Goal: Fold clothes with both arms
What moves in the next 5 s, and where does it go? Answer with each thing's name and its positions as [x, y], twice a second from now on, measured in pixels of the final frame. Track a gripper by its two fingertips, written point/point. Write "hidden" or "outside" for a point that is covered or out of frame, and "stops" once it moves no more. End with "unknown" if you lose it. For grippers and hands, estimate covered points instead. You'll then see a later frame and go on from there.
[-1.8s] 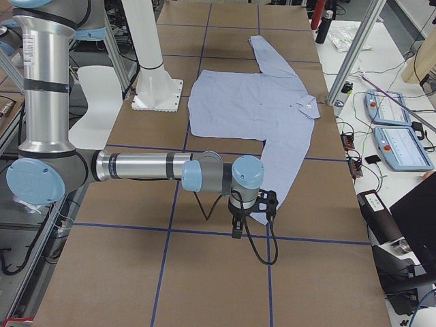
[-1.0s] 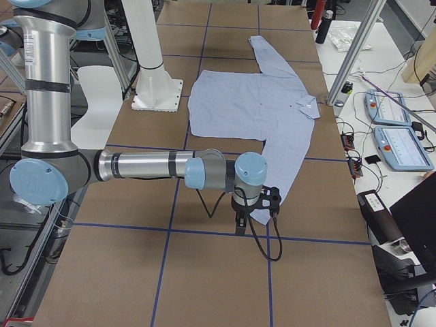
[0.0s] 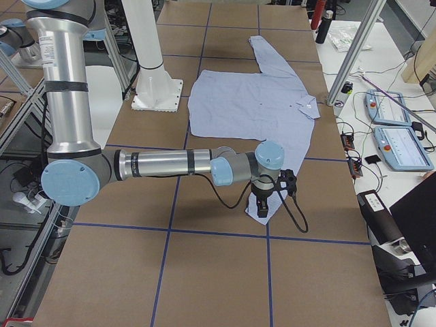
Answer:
robot's right gripper: [257, 193]/[259, 215] [265, 202]/[268, 222] [260, 198]/[261, 218] [253, 202]/[253, 221] [251, 205]/[251, 223] [252, 208]/[252, 219] [253, 209]/[253, 217] [254, 210]/[254, 210] [261, 188]/[261, 188] [273, 155]/[273, 155] [289, 112]/[290, 112]

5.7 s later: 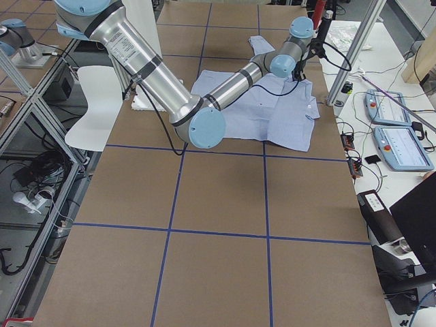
robot's right gripper: [294, 80]/[294, 81] [297, 72]/[298, 72] [292, 73]/[293, 74] [285, 79]/[285, 79] [279, 85]/[280, 85] [275, 81]/[278, 83] [272, 75]/[279, 81] [275, 81]/[278, 92] [278, 89]/[279, 100] stops

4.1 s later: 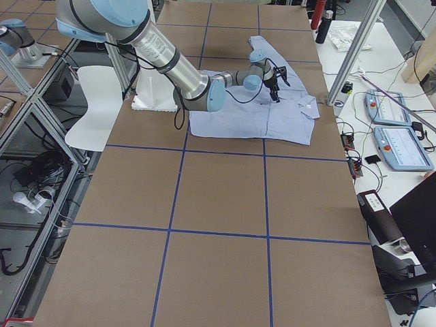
robot's left gripper: outside outside outside outside outside outside outside outside outside outside [262, 2]/[264, 8]
robot's right gripper: [278, 91]/[279, 102] [279, 89]/[279, 100] [279, 89]/[279, 100] [278, 86]/[278, 96] [277, 87]/[278, 97] [277, 88]/[278, 98] [278, 84]/[279, 94] [278, 74]/[279, 86] [274, 64]/[276, 76] [271, 54]/[273, 65] [267, 49]/[267, 60]

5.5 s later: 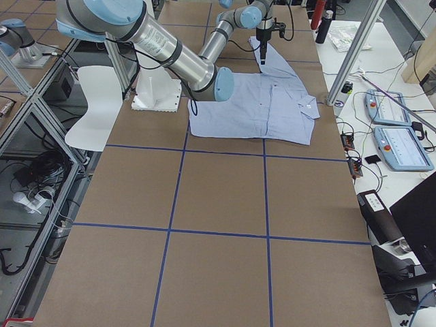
robot's left gripper: [257, 17]/[261, 23] [255, 28]/[259, 33] [253, 32]/[256, 37] [252, 34]/[254, 39] [251, 35]/[254, 40] [252, 36]/[254, 40] [252, 37]/[254, 40] [252, 38]/[253, 41] [253, 39]/[253, 40] [256, 36]/[256, 36] [262, 25]/[262, 25]
robot's right gripper: [263, 55]/[263, 65] [265, 65]/[265, 75] [263, 70]/[264, 80] [263, 72]/[264, 82] [263, 72]/[264, 82] [263, 73]/[264, 83] [263, 73]/[264, 84] [263, 74]/[264, 84] [263, 74]/[265, 85] [264, 76]/[265, 86] [259, 88]/[260, 99]

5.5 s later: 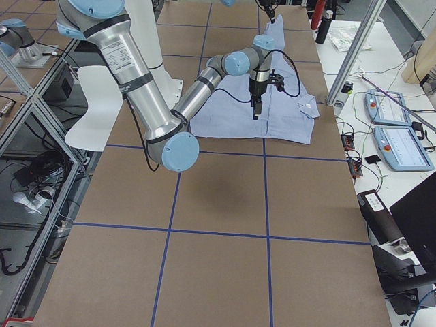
robot's left gripper: [273, 23]/[274, 24] [279, 37]/[279, 38] [283, 49]/[283, 49] [282, 50]/[282, 50] [278, 55]/[278, 55] [269, 72]/[269, 73] [263, 93]/[263, 93] [256, 103]/[257, 103] [249, 108]/[249, 108] [242, 106]/[243, 110] [243, 101]/[244, 105]
robot's right gripper: [252, 108]/[255, 120] [245, 114]/[248, 127] [242, 113]/[244, 126] [241, 114]/[244, 127] [242, 114]/[244, 127] [242, 115]/[244, 128] [241, 115]/[244, 127] [242, 114]/[244, 127] [242, 115]/[244, 128] [242, 115]/[244, 128] [240, 111]/[242, 124]

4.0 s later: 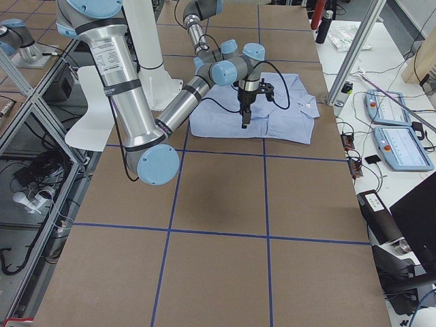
robot's left gripper: [249, 108]/[249, 108] [242, 106]/[243, 110] [243, 101]/[244, 105] [248, 77]/[249, 81] [250, 60]/[251, 64] stops
robot's right gripper: [242, 115]/[244, 128] [242, 115]/[244, 128] [240, 111]/[242, 124] [225, 108]/[226, 122] [207, 110]/[207, 123] [199, 120]/[197, 133] [197, 127]/[195, 139] [195, 129]/[194, 138] [194, 131]/[194, 136] stops

